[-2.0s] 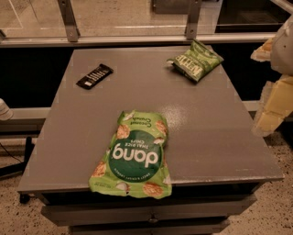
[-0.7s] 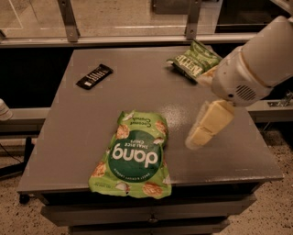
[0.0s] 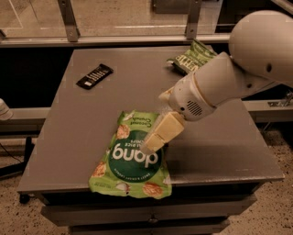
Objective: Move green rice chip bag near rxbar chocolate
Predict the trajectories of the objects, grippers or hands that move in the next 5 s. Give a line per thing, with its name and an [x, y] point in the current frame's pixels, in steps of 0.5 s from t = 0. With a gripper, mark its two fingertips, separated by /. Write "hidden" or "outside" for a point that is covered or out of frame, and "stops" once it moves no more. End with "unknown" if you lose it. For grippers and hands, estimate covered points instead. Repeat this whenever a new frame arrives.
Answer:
green Dang rice chip bag: [134, 156] [134, 157] [134, 157] [135, 156] [147, 138] [162, 107] [156, 103] [140, 76] [139, 56] [141, 41] [141, 34]
robot gripper: [145, 151]/[160, 97] [137, 156]/[152, 108] [137, 150]/[148, 116] [141, 138]/[146, 123] [158, 108]/[159, 102] [178, 77]/[179, 72] [173, 73]/[174, 68] [162, 49]/[164, 45] [161, 33]/[163, 30] [160, 23]/[162, 20] [159, 19]/[160, 16]

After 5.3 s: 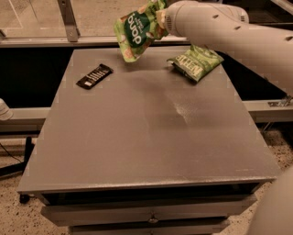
green Dang rice chip bag: [141, 28] [141, 35] [136, 44] [129, 51] [126, 56] stops
robot gripper: [157, 16]/[159, 14] [156, 24]/[158, 22] [151, 35]/[153, 32] [146, 44]/[148, 41] [140, 50]/[145, 45] [130, 54]/[146, 44] [122, 54]/[155, 42] [129, 55]/[165, 40] [139, 60]/[178, 39] [159, 69]/[198, 33] [186, 86]/[217, 33]

